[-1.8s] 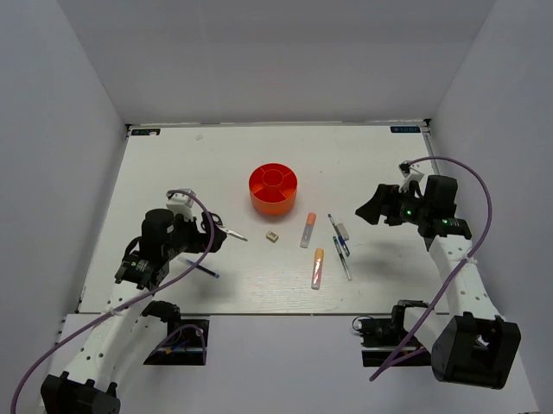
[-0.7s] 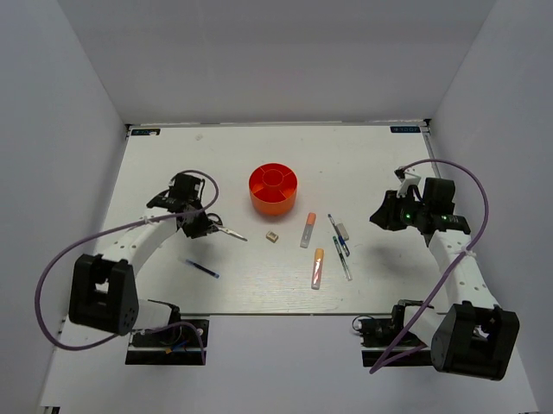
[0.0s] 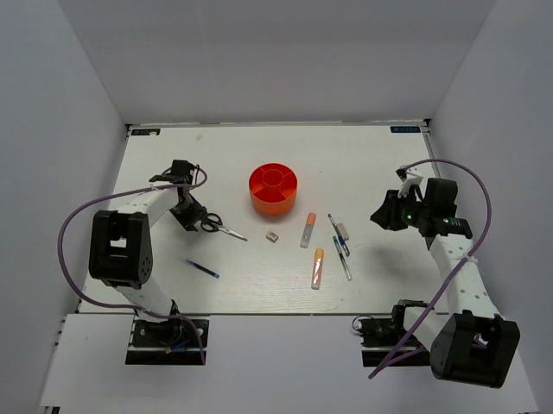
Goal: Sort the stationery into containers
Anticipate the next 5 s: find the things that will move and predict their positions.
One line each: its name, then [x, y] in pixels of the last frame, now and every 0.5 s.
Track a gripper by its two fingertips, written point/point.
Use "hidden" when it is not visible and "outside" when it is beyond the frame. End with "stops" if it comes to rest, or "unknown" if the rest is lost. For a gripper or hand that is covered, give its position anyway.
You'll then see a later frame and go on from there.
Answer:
black-handled scissors: [222, 227] [222, 226] [221, 226] [221, 228] [227, 218] [240, 188] hidden hidden [266, 161] [268, 168] [260, 168]
robot's left gripper: [197, 229]/[203, 224] [199, 233]/[204, 229] [199, 231]/[205, 227] [200, 231]/[201, 230] [208, 219]/[208, 219] [221, 184]/[221, 184] [234, 141]/[234, 141] [233, 137]/[233, 137] [236, 149]/[236, 149] [240, 162]/[247, 163] [240, 162]/[240, 162]

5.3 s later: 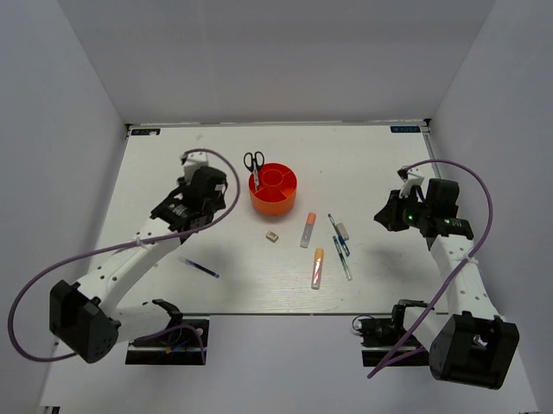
dark blue pen with clear cap: [200, 267] [200, 267] [200, 268] [204, 260] [221, 227] hidden hidden hidden hidden hidden [260, 196]
robot's left gripper: [201, 200]/[216, 197] [194, 266]/[208, 253] [192, 272]/[201, 261] [196, 266]/[197, 265] [227, 206]/[228, 206] [253, 176]/[254, 176] [258, 171]/[259, 170] [262, 170]/[263, 169] [256, 187]/[266, 185] [258, 187]/[258, 187] [194, 242]/[216, 240]
robot's right gripper: [376, 216]/[376, 216] [374, 217]/[375, 217] [374, 217]/[375, 217] [374, 217]/[375, 217] [374, 217]/[375, 217] [374, 217]/[375, 217] [374, 217]/[375, 217] [374, 217]/[375, 217] [368, 218]/[379, 216] [366, 220]/[366, 220] [327, 218]/[335, 213]

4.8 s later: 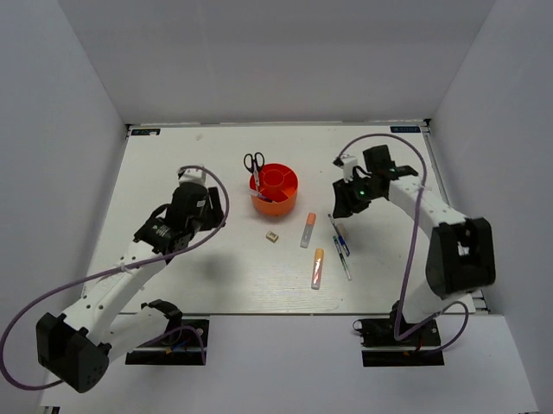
blue and white pen: [339, 235] [339, 235] [340, 235] [330, 218] [305, 173] [288, 161] [286, 173] [291, 177] stops
robot's left gripper: [201, 215]/[222, 213] [194, 242]/[215, 239] [195, 242]/[216, 239] [194, 242]/[216, 239] [194, 242]/[215, 240] [193, 243]/[214, 241] [193, 243]/[214, 241] [204, 242]/[204, 242] [197, 244]/[218, 242] stops
robot's right gripper: [334, 216]/[342, 211] [331, 224]/[339, 219] [330, 224]/[332, 222] [327, 226]/[327, 226] [294, 151]/[294, 151] [285, 146]/[285, 146] [285, 164]/[292, 162] [308, 161]/[308, 161] [335, 233]/[341, 230] [334, 248]/[339, 245] [337, 246]/[338, 246]

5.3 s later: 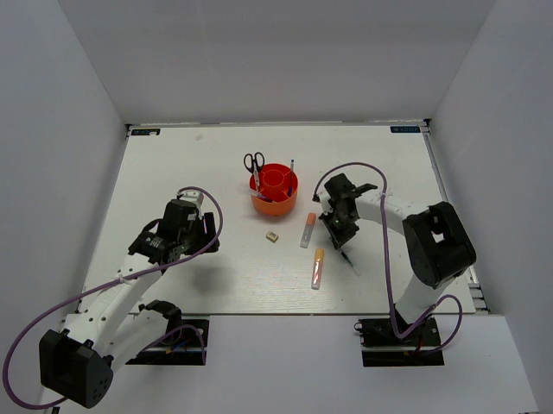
black-handled scissors: [255, 169] [255, 169] [255, 169] [255, 169] [255, 169] [255, 169] [254, 170] [253, 175] [254, 181] [256, 186] [256, 186]
dark blue pen with clear cap: [260, 196] [260, 196] [260, 196] [260, 196] [260, 196] [260, 196] hidden hidden hidden [283, 191] [283, 191]
blue and white pen: [291, 178] [291, 178] [291, 178] [291, 178] [291, 178] [291, 178] [290, 176] [286, 171] [280, 166] [274, 165] [274, 165]
green pen: [347, 258] [307, 223] [265, 182] [262, 186] [261, 194] [261, 194] hidden hidden hidden [287, 194] [287, 194]
small tan eraser: [272, 236] [272, 236] [272, 236] [272, 236] [272, 236] [272, 236] [273, 236] [274, 236] [268, 240] [248, 244] [234, 188]
robot's left gripper: [198, 244]/[218, 242] [198, 244]/[217, 242] [196, 244]/[216, 243] [197, 245]/[216, 244] [219, 247]/[219, 247] [246, 245]/[261, 238] [264, 236]/[277, 226] [270, 237]/[278, 231] [265, 246]/[270, 243] [243, 241]/[249, 239] [229, 170]/[234, 168]
robot's right gripper: [336, 246]/[336, 246] [288, 175]/[288, 175] [257, 168]/[257, 168] [262, 184]/[263, 180] [272, 176]/[272, 176] [329, 225]/[331, 224] [341, 221]/[347, 219] [344, 218]/[350, 217] [341, 216]/[357, 214] [342, 222]/[353, 219] [341, 228]/[353, 222]

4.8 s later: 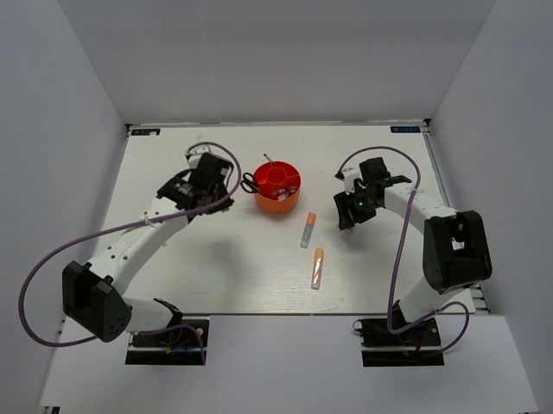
small tan eraser: [225, 208] [250, 156] [257, 163] [260, 166] [263, 169] [263, 172] [264, 179] stops
grey-white eraser: [346, 228] [346, 228] [346, 228] [346, 228] [346, 228] [346, 228] [346, 228] [347, 227] [333, 204] [293, 161] [266, 164]
robot's left gripper: [221, 204]/[227, 202] [248, 151]/[253, 150] [256, 160]/[262, 159] [258, 164]/[263, 164] [262, 167]/[267, 167] [259, 168]/[268, 168] [261, 165]/[264, 165] [206, 189]/[227, 188] [199, 190]/[220, 185] [226, 189]/[238, 184] [217, 235]/[229, 231]
robot's right gripper: [341, 227]/[353, 221] [341, 229]/[354, 222] [341, 227]/[354, 220] [341, 227]/[354, 220] [342, 227]/[355, 220] [342, 227]/[356, 220] [342, 226]/[355, 220] [341, 228]/[352, 221] [338, 221]/[338, 220] [282, 160]/[284, 158] [256, 155]/[257, 153]

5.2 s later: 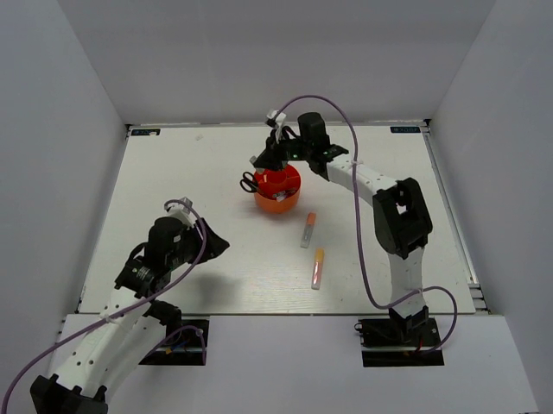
grey tube with orange cap: [308, 230] [308, 230] [308, 230] [308, 230] [308, 230] [308, 230] [308, 230] [308, 230] [308, 233] [296, 206] [277, 164]
robot's left gripper: [216, 246]/[228, 243] [214, 257]/[226, 254] [215, 258]/[227, 255] [215, 259]/[228, 256] [219, 259]/[225, 257] [273, 240]/[290, 245] [309, 221]/[325, 228] [304, 218]/[318, 224] [310, 221]/[316, 223] [315, 187]/[321, 189] [278, 142]/[285, 143]
robot's right gripper: [254, 162]/[255, 161] [251, 158]/[252, 156] [257, 163]/[258, 161] [257, 167]/[260, 159] [259, 159]/[260, 158] [331, 148]/[331, 148] [359, 215]/[371, 217] [361, 214]/[371, 219] [365, 211]/[373, 216] [368, 216]/[368, 216] [361, 224]/[361, 224]

